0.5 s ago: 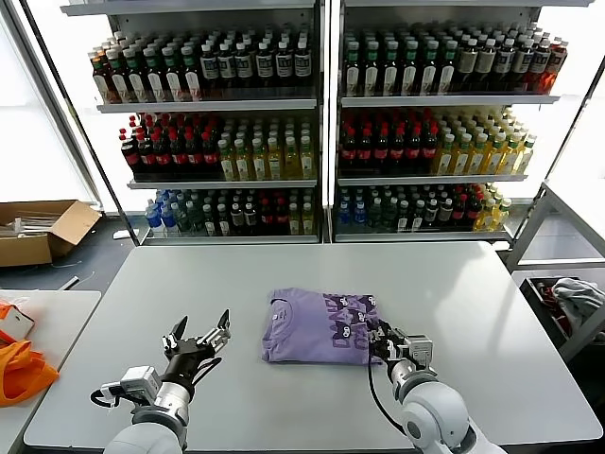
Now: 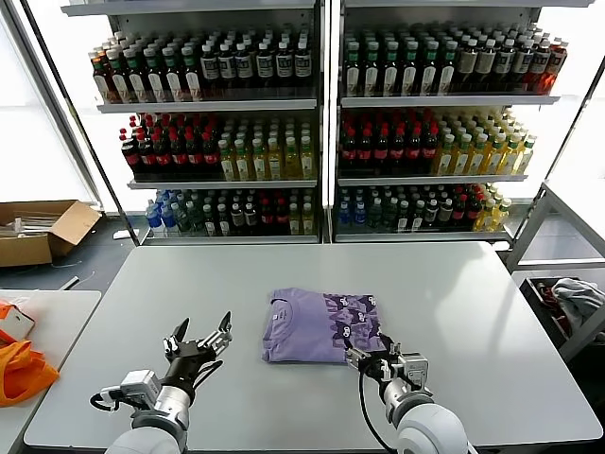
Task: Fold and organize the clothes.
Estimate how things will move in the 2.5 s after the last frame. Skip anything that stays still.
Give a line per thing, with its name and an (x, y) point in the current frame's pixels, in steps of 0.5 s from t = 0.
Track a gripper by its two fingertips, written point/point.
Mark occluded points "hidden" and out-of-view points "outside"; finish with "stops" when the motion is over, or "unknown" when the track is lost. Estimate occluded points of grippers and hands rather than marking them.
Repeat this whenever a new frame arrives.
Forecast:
robot's left gripper: (191, 318)/(230, 312) (194, 322)/(233, 316) (190, 311)/(231, 307) (177, 300)/(220, 299) stops
robot's right gripper: (377, 337)/(344, 340) (373, 354)/(337, 354) (415, 322)/(377, 323) (465, 301)/(423, 300) (468, 291)/(425, 291) (468, 286)/(425, 286)

